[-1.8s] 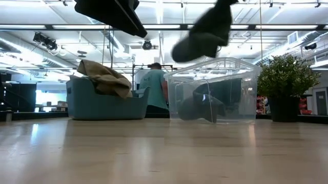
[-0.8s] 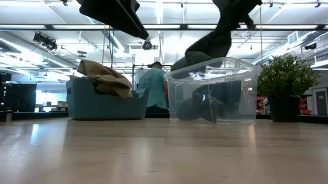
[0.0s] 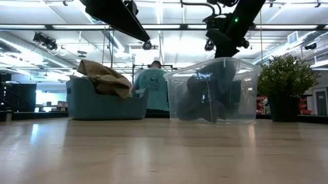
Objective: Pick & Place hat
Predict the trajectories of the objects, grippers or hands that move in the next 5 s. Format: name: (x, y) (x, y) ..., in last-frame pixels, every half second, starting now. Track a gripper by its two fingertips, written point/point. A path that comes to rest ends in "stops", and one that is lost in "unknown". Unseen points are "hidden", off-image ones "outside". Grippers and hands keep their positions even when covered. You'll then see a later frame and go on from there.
dark green knit hat: hidden hidden hidden hidden hidden hidden hidden hidden hidden (225, 25) (212, 57)
robot's right gripper: (215, 66)/(215, 66) (213, 60)/(217, 60) (238, 10)/(233, 20) outside outside outside outside outside outside (225, 8)/(225, 8) (209, 44)/(209, 44)

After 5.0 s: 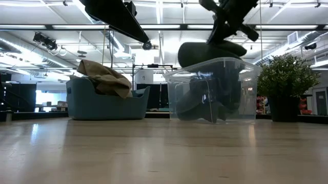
dark green knit hat: (211, 88) (211, 91) (211, 93) (211, 93) (210, 94) (204, 96) stops
dark green knit hat: (212, 57) (211, 64) (211, 71) (211, 74) (209, 75) (204, 78) (204, 82) (207, 83) (207, 79) stops
clear plastic bin: (213, 92) (213, 92) (213, 92) (213, 92) (212, 92) (206, 90) (206, 90) (209, 90) stops
robot's left gripper: (146, 41)/(141, 37) (146, 41)/(141, 37) (146, 41)/(141, 37) (146, 41)/(141, 37) (146, 41)/(141, 37) (146, 41)/(141, 37) (146, 41)/(141, 37) (147, 42)/(143, 38) (145, 37)/(147, 34) (120, 47)/(121, 47) (106, 65)/(109, 66)
robot's right gripper: (209, 44)/(209, 44) (211, 57)/(212, 57) (202, 54)/(206, 56) (200, 28)/(204, 32) (218, 61)/(218, 61) (214, 70)/(214, 70) (219, 88)/(219, 88) (222, 90)/(222, 90) (222, 65)/(223, 66) (209, 43)/(210, 46) (207, 39)/(208, 42)

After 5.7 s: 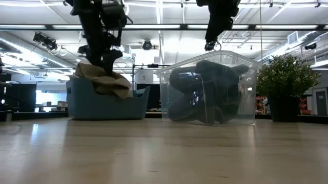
tan hat: (104, 82) (109, 77) (110, 73) (106, 80) (108, 86) stops
blue plastic basket: (107, 101) (107, 101) (107, 101) (108, 101) (113, 101) stops
robot's left gripper: (102, 72)/(110, 75) (100, 78)/(101, 78) (102, 61)/(103, 62) (94, 76)/(94, 76) (102, 83)/(103, 84) (105, 74)/(108, 77) (111, 79)/(112, 79) (105, 87)/(105, 87) (107, 72)/(107, 72) (104, 14)/(104, 14) outside
robot's right gripper: (207, 39)/(208, 42) (207, 39)/(208, 42) (207, 39)/(208, 42) (207, 39)/(207, 41) (165, 33)/(166, 33) (155, 49)/(155, 49) (160, 47)/(160, 47) (163, 44)/(163, 44) (174, 24)/(174, 24) outside outside

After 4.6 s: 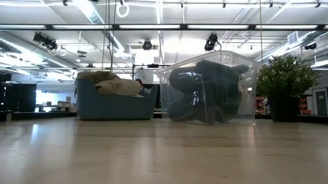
robot's left gripper: (99, 4)/(99, 4) outside outside outside (99, 0)/(99, 0) (90, 17)/(90, 17) (84, 23)/(84, 23) (82, 37)/(81, 37) (81, 45)/(81, 45) (77, 60)/(77, 60) (77, 60)/(77, 60)
robot's right gripper: outside outside outside outside (270, 6)/(270, 6) (272, 20)/(272, 20) (280, 20)/(279, 20) (293, 16)/(292, 16) (285, 23)/(285, 23) stops

